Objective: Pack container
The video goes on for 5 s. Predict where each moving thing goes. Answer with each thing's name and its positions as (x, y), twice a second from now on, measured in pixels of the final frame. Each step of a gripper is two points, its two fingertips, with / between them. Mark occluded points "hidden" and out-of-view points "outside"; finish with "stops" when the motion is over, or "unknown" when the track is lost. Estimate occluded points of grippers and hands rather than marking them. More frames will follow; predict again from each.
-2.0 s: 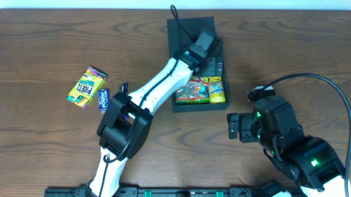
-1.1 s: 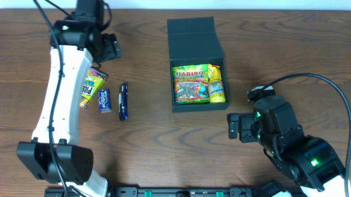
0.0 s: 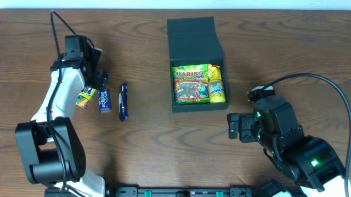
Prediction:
green and yellow Pretz pack: (87, 87) (87, 87) (88, 87) (89, 86) (90, 86) (87, 80) (84, 71) (94, 67) (139, 70) (164, 77) (184, 83)
left gripper: (82, 80)/(103, 88) (82, 82)/(103, 90) (82, 82)/(104, 90) (83, 81)/(104, 89) (83, 82)/(104, 88) (79, 75)/(99, 80) (75, 65)/(95, 68) (85, 61)/(106, 63) (131, 62)/(151, 66) (156, 68)/(176, 70) (175, 73)/(194, 74)

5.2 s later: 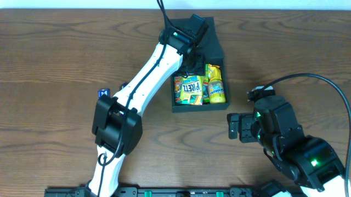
green and yellow Pretz pack: (191, 85) (187, 84) (184, 84) stops
dark blue snack bar: (123, 101) (123, 101) (123, 101) (123, 101) (123, 101) (124, 101) (125, 102) (127, 102) (164, 91) (201, 81) (207, 81)
left gripper: (182, 75)/(202, 75) (179, 74)/(201, 75) (173, 68)/(196, 69) (137, 60)/(160, 58) (115, 72)/(138, 68) (116, 85)/(136, 81) (119, 90)/(133, 88) (123, 96)/(129, 95) (160, 86)/(167, 86) (198, 75)/(205, 76) (188, 70)/(199, 70)

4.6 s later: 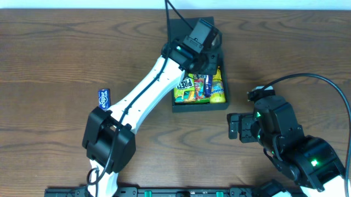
dark blue snack bar: (208, 79) (207, 81) (206, 83) stops
blue Eclipse gum pack: (104, 100) hidden hidden hidden hidden (104, 100) (104, 100) (104, 100) (104, 101) (115, 90) (145, 60)
left gripper: (205, 73)/(212, 74) (183, 69)/(195, 69) (161, 65)/(178, 63) (139, 65)/(160, 61) (117, 83)/(138, 78) (95, 100)/(116, 95) (91, 104)/(112, 99) (92, 104)/(113, 99) (94, 103)/(111, 99) (109, 91)/(122, 89) (139, 64)/(152, 64)

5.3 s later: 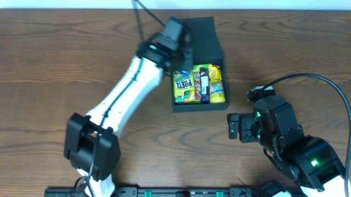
blue Eclipse gum pack: (184, 63) (203, 90) (200, 87) (199, 86) (199, 84) (199, 84) (199, 84) (199, 84) (199, 83) (197, 82) (194, 83)
left gripper: (177, 68)/(190, 68) (196, 85)/(210, 85) (193, 85)/(210, 86) (165, 73)/(183, 72) (137, 61)/(156, 57) (134, 52)/(149, 47) (147, 47)/(156, 40) (159, 47)/(164, 43) (165, 46)/(168, 43) (165, 38)/(168, 35) (162, 43)/(165, 39)
right gripper: (230, 138)/(228, 115) (230, 138)/(228, 115) (230, 138)/(228, 115) (227, 125)/(227, 103) (223, 112)/(225, 91) (227, 91)/(230, 74) (231, 66)/(234, 57) (223, 56)/(223, 52) (223, 51)/(222, 46) (224, 47)/(224, 39) (226, 51)/(227, 36)

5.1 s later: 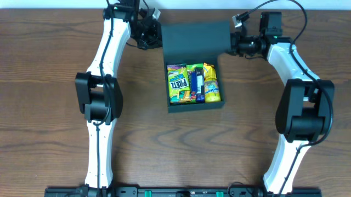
dark green box with hinged lid: (195, 66) (195, 85) stops
left gripper: (162, 46)/(164, 42) (153, 46)/(157, 43) (142, 87)/(147, 76) (130, 128)/(138, 108) (135, 154)/(143, 134) (141, 159)/(150, 141) (139, 156)/(146, 137) (122, 146)/(117, 123) (121, 144)/(115, 120) (120, 143)/(113, 118) (120, 143)/(113, 118)
right gripper: (227, 53)/(228, 36) (214, 56)/(214, 53) (230, 102)/(224, 88) (245, 149)/(234, 123) (242, 171)/(229, 146) (234, 173)/(221, 150) (234, 173)/(221, 150) (234, 173)/(221, 150) (234, 173)/(221, 150) (234, 173)/(221, 150) (232, 171)/(220, 148)

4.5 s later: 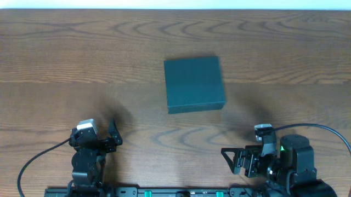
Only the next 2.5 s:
right gripper: (234, 173)/(221, 150) (232, 171)/(220, 148) (229, 170)/(219, 145) (227, 169)/(218, 143) stops

